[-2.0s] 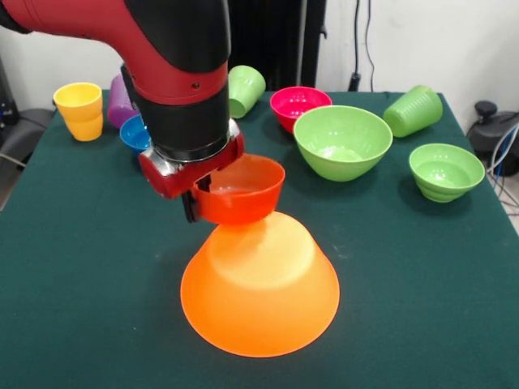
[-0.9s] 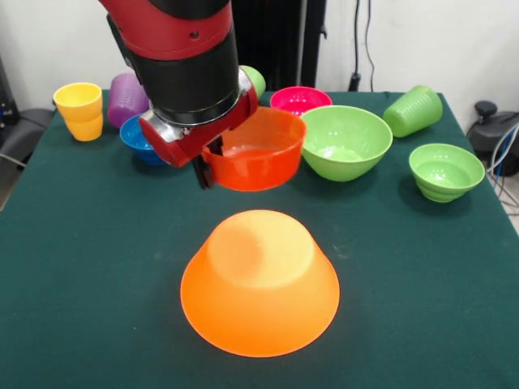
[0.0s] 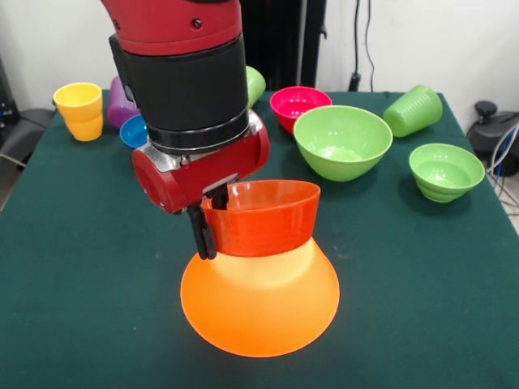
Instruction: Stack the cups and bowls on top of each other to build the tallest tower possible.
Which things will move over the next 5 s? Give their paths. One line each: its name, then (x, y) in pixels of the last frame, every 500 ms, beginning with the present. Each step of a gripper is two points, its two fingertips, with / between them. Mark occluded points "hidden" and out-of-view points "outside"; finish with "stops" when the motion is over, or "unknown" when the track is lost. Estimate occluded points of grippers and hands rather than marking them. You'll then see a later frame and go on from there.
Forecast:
gripper: (221, 250)/(221, 250) (231, 253)/(231, 253) (233, 254)/(233, 254) (226, 252)/(226, 252) (217, 250)/(217, 250) (218, 247)/(218, 247) (220, 241)/(220, 241) (216, 238)/(216, 238) (230, 249)/(230, 249) (234, 254)/(234, 254) (239, 254)/(239, 254)

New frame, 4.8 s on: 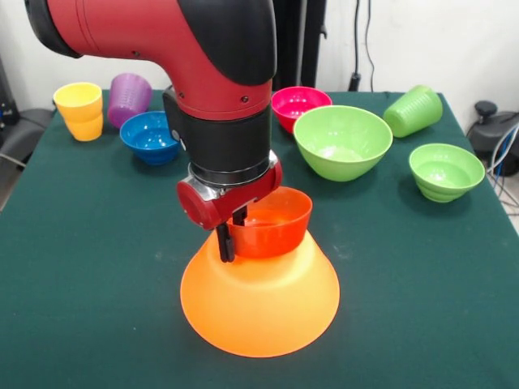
small red-orange bowl: (264, 222) (266, 222) (268, 230) (270, 235) stops
gripper: (237, 254)/(237, 254) (238, 254)/(238, 254) (245, 252)/(232, 261) (252, 248)/(226, 266) (251, 246)/(225, 264) (249, 233)/(222, 252) (250, 229)/(222, 248) (245, 230)/(217, 248) (234, 229)/(206, 247) (232, 233)/(205, 251) (237, 239)/(211, 258)

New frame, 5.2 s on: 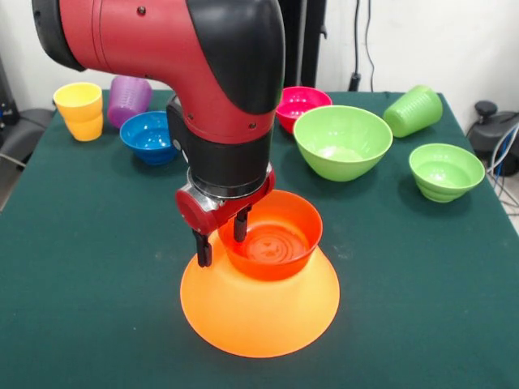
gripper: (238, 241)/(213, 259) (237, 240)/(212, 258) (236, 239)/(211, 257) (233, 239)/(208, 257) (233, 239)/(207, 257) (229, 232)/(203, 250) (224, 219)/(195, 236) (218, 218)/(188, 235) (166, 234)/(136, 255) (128, 256)/(100, 280) (110, 270)/(83, 297)

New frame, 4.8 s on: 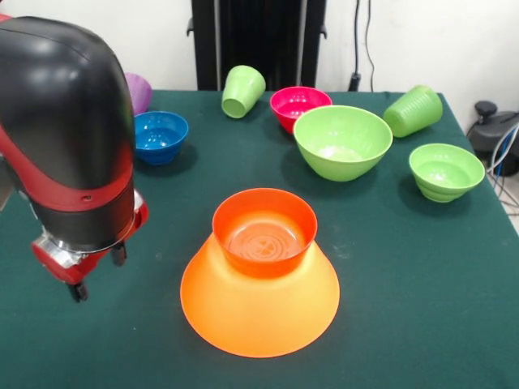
gripper: (119, 265)/(91, 290) (104, 272)/(76, 299) (90, 274)/(60, 301) (89, 275)/(58, 302) (89, 275)/(59, 302) (90, 275)/(60, 302) (93, 269)/(64, 297) (96, 246)/(73, 276) (99, 214)/(80, 243) (108, 195)/(92, 221) (118, 166)/(101, 186)

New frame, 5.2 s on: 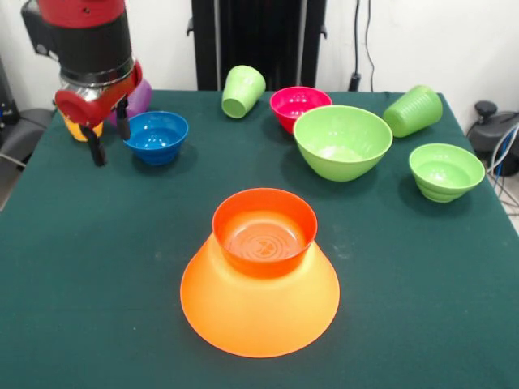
small blue bowl: (154, 138) (154, 138) (154, 138) (154, 138) (154, 138) (153, 132) (150, 130) (152, 128) stops
gripper: (127, 139)/(110, 158) (135, 118)/(120, 136) (141, 122)/(129, 141) (148, 135)/(138, 153) (164, 142)/(155, 161) (172, 149)/(165, 169) (165, 154)/(158, 174) (153, 153)/(145, 173) (149, 152)/(141, 171) (131, 141)/(121, 160) (127, 125)/(117, 144)

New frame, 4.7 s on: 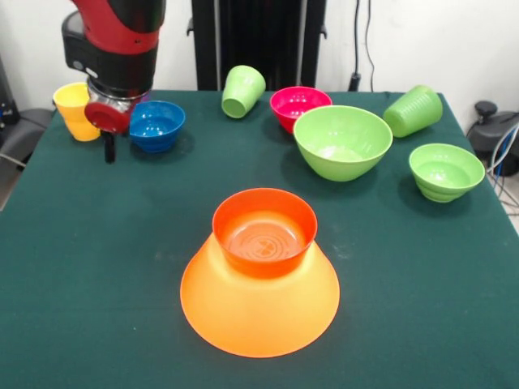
small blue bowl: (152, 126) (152, 126) (152, 126) (152, 126) (152, 126) (152, 126) (152, 126) (154, 126) (155, 124) (148, 130) (159, 152)
gripper: (126, 136)/(116, 155) (134, 118)/(125, 138) (142, 108)/(133, 129) (146, 112)/(137, 133) (150, 117)/(142, 138) (157, 127)/(149, 147) (161, 134)/(154, 154) (154, 147)/(154, 147) (151, 145)/(151, 145) (146, 152)/(146, 152) (146, 168)/(146, 168)

